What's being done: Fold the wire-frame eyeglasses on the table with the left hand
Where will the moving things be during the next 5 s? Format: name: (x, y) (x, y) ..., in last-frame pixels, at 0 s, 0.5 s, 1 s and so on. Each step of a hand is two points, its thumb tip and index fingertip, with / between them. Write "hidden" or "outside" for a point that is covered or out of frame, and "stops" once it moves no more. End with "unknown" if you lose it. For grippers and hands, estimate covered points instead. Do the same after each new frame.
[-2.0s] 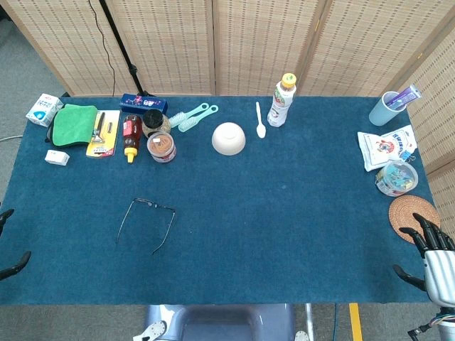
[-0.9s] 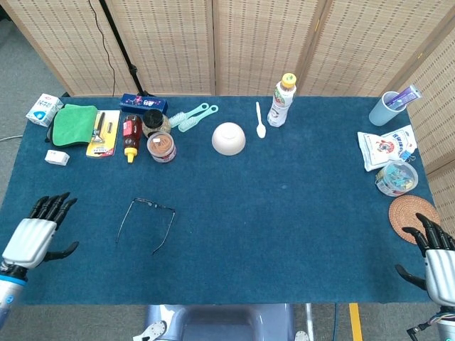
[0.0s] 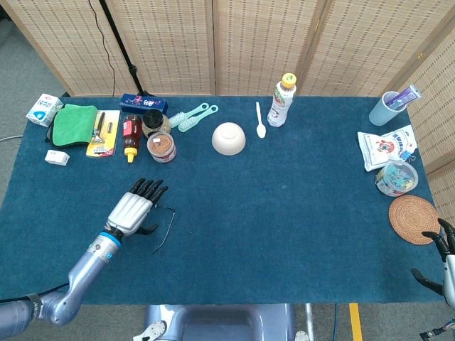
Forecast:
wire-frame eyeglasses: (146, 220) (146, 220) (146, 220) (164, 214) (164, 213) (164, 213) (164, 213) (164, 213) (164, 213) (165, 213) (168, 212)
left robot hand: (157, 225)/(168, 187) (167, 218)/(178, 182) (171, 210)/(178, 173) (183, 197)/(189, 161) (185, 191)/(189, 153) (151, 212)/(168, 180) (138, 220)/(157, 191) (136, 222)/(154, 193) (139, 225)/(156, 195) (143, 224)/(161, 194) (146, 225)/(165, 194)
right robot hand: (412, 269)/(422, 233) (419, 270)/(432, 233) (421, 270)/(434, 234) (423, 271)/(436, 234) (424, 272)/(438, 236) (417, 270)/(429, 233) (414, 269)/(426, 233) (414, 269)/(426, 233) (415, 269)/(427, 233) (417, 271)/(430, 234) (418, 272)/(432, 235)

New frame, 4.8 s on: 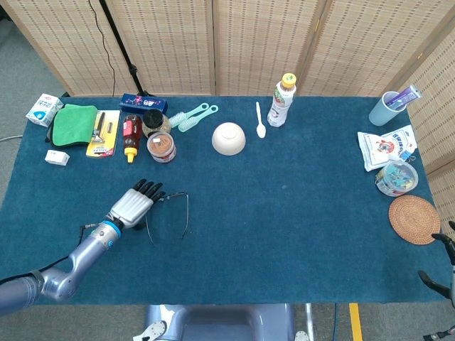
wire-frame eyeglasses: (167, 212) (168, 212) (168, 216) (158, 224) (155, 232) (154, 237) (154, 237) (154, 238) (152, 238) (154, 232) (160, 227)
left robot hand: (146, 224)/(165, 193) (148, 225)/(166, 195) (147, 228)/(166, 200) (144, 232)/(159, 207) (144, 234)/(158, 212) (143, 235)/(158, 212) (137, 236)/(158, 204) (133, 235)/(156, 201) (144, 224)/(167, 189) (159, 212)/(183, 175) (161, 209)/(182, 173)

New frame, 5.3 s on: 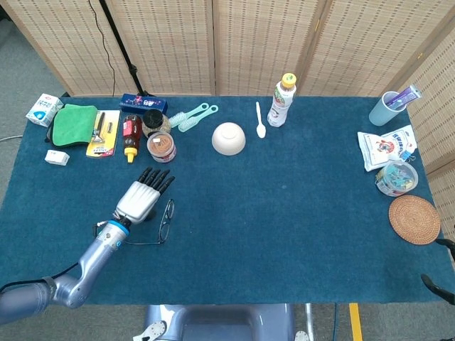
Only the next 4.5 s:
left robot hand: (154, 212)/(174, 177) (145, 244)/(174, 212) (144, 247)/(173, 218) (145, 247)/(173, 219) (147, 245)/(173, 218) (150, 244)/(170, 219) (151, 242)/(170, 219) (155, 240)/(172, 220) (157, 240)/(172, 218) (146, 238)/(163, 205)

